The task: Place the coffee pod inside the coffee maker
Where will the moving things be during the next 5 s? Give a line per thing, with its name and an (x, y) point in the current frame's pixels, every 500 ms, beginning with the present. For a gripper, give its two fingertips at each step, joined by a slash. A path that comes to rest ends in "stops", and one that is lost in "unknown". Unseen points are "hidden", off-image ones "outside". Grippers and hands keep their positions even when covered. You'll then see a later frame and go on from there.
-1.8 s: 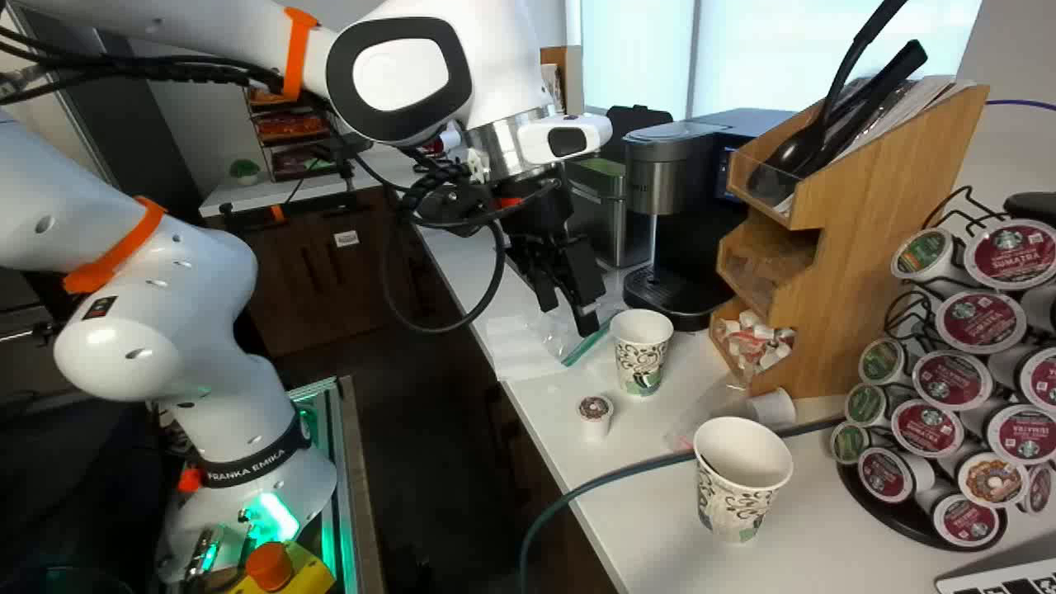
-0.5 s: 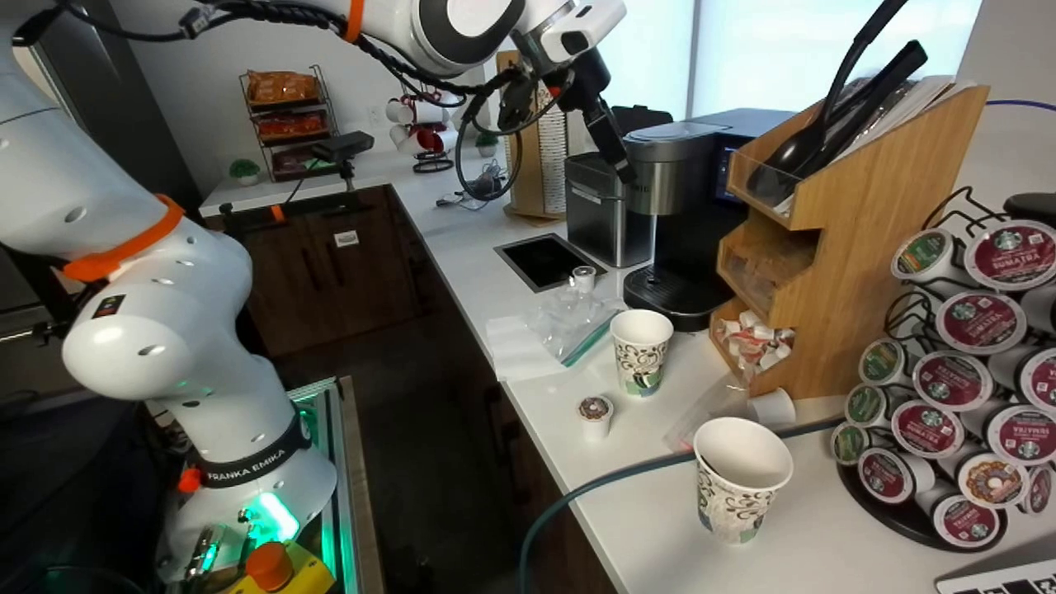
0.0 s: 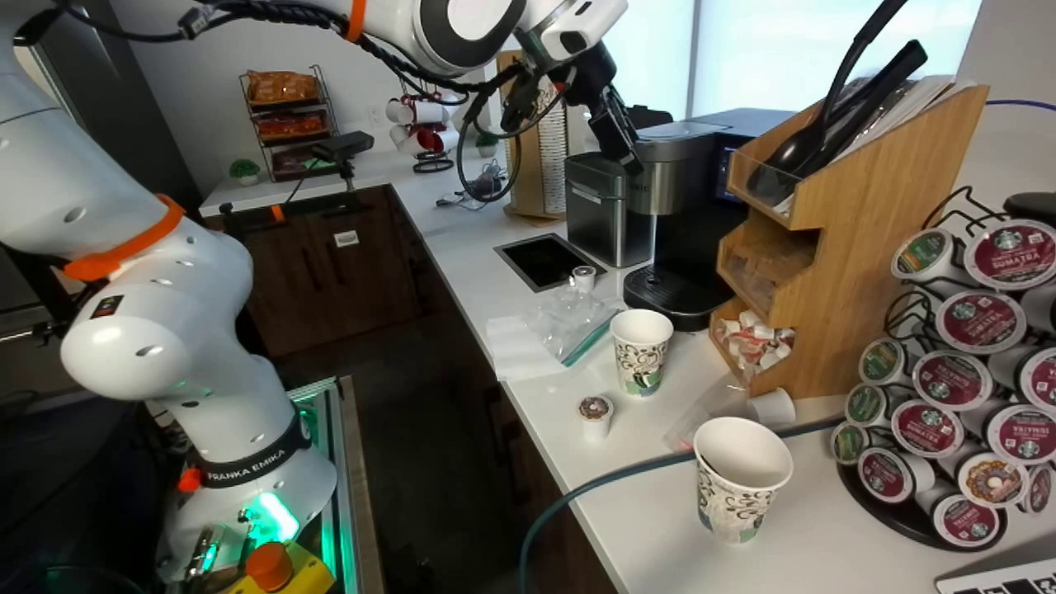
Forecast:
gripper: (639, 173)/(633, 146) (610, 170)/(616, 127) (619, 162)/(625, 114) (628, 158)/(629, 108) (626, 162)/(626, 112) (635, 134)/(630, 84) (635, 126)/(628, 74) (614, 126)/(616, 71) (620, 123)/(622, 66) (612, 126)/(615, 68) (604, 137)/(609, 80)

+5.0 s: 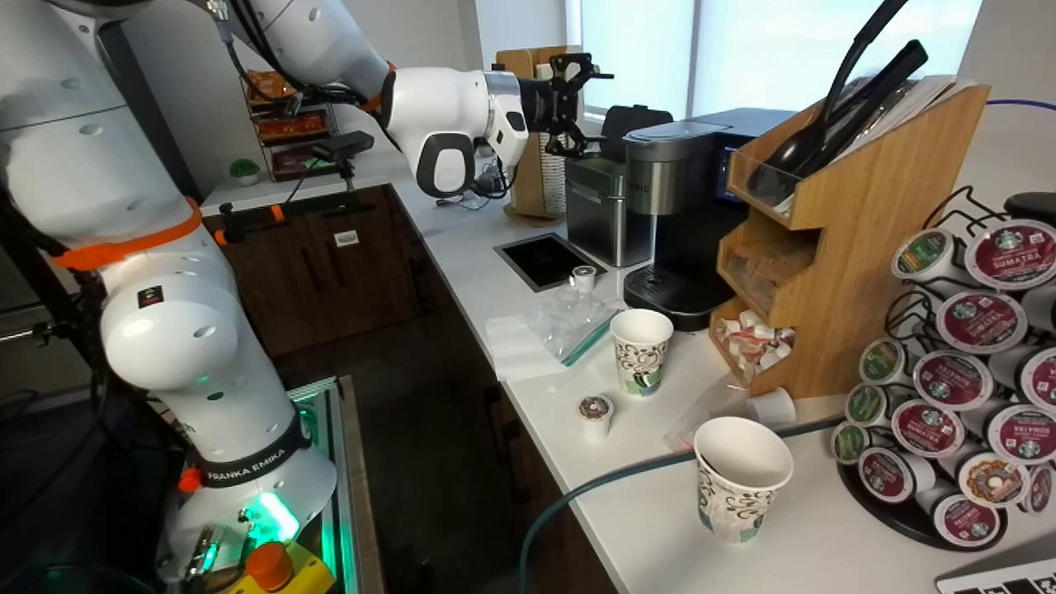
coffee maker lid with silver handle: (675, 135) (675, 135) (675, 130) (675, 125) (681, 106) (700, 97) stops
gripper: (604, 137)/(609, 80) (611, 143)/(617, 86) (626, 146)/(633, 90) (633, 146)/(640, 91) (639, 83)/(641, 21) (613, 31)/outside (610, 63)/(592, 5) (594, 124)/(576, 75) (575, 156)/(560, 112) (543, 206)/(535, 165) (501, 236)/(501, 200)

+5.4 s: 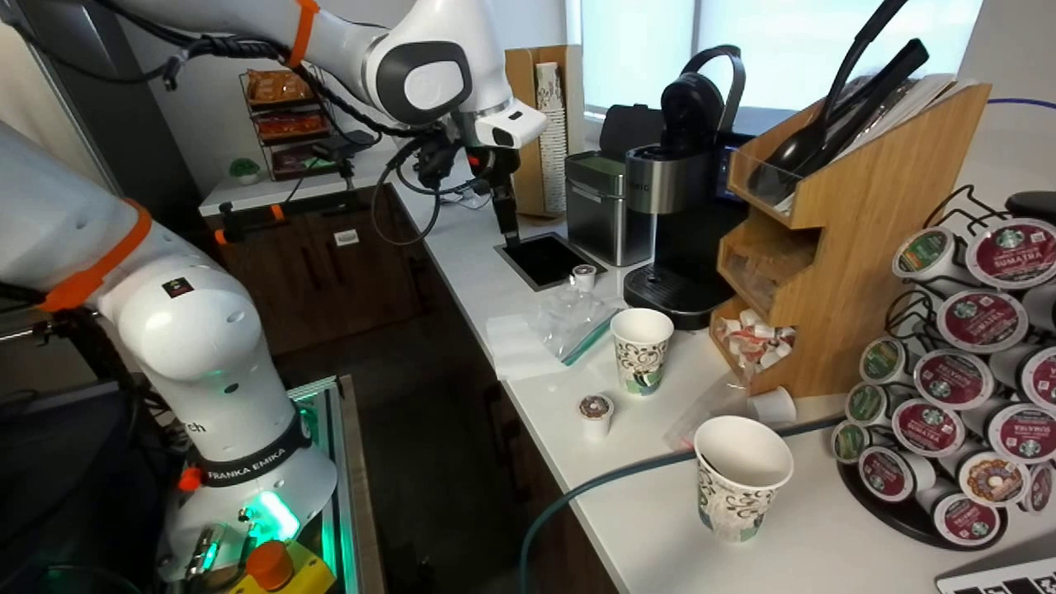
white coffee pod: (582, 279) (582, 279) (582, 279) (582, 279) (582, 279) (582, 279) (582, 279) (579, 276) (572, 255) (570, 227) (577, 185)
gripper: (515, 247)/(509, 219) (546, 236)/(533, 216) (563, 246)/(545, 228) (584, 260)/(564, 243) (588, 270)/(569, 253) (584, 281)/(563, 265) (588, 275)/(565, 262) (592, 280)/(574, 269) (592, 277)/(580, 269) (567, 215)/(553, 209) (565, 113)/(551, 110)

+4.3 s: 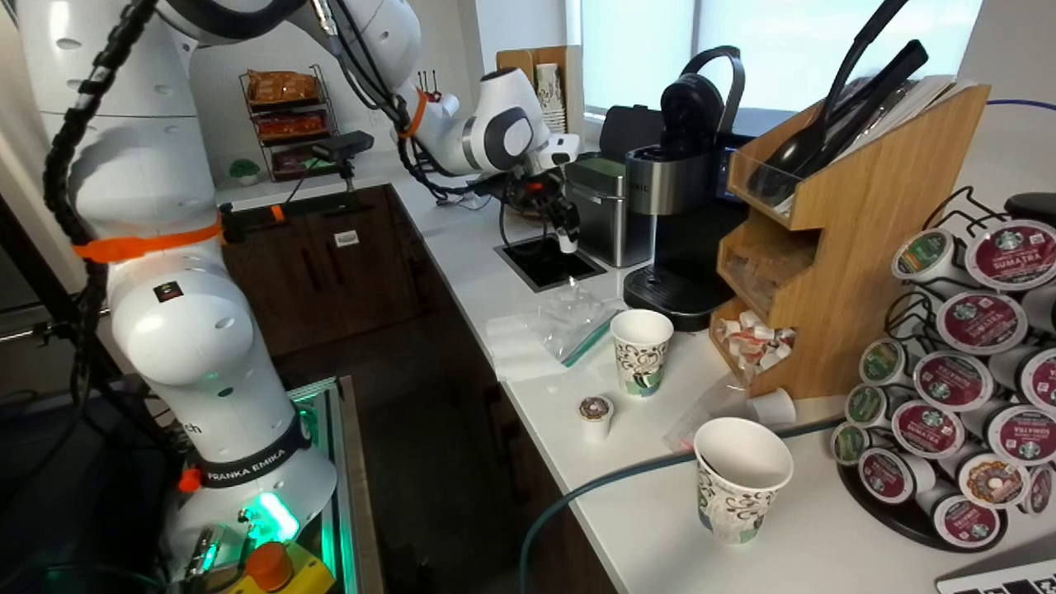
white coffee pod: (568, 241) (575, 199) (582, 157) (590, 116) (608, 104) (627, 101) (647, 109) (654, 119) (658, 128) (663, 138) (658, 145)
gripper: (575, 242)/(563, 235) (561, 151)/(547, 146) (578, 65)/(564, 62) (594, 113)/(583, 105) (622, 97)/(613, 88) (635, 97)/(627, 87) (656, 105)/(649, 97) (660, 124)/(653, 114) (663, 134)/(656, 123) (668, 140)/(660, 130) (666, 146)/(657, 137)

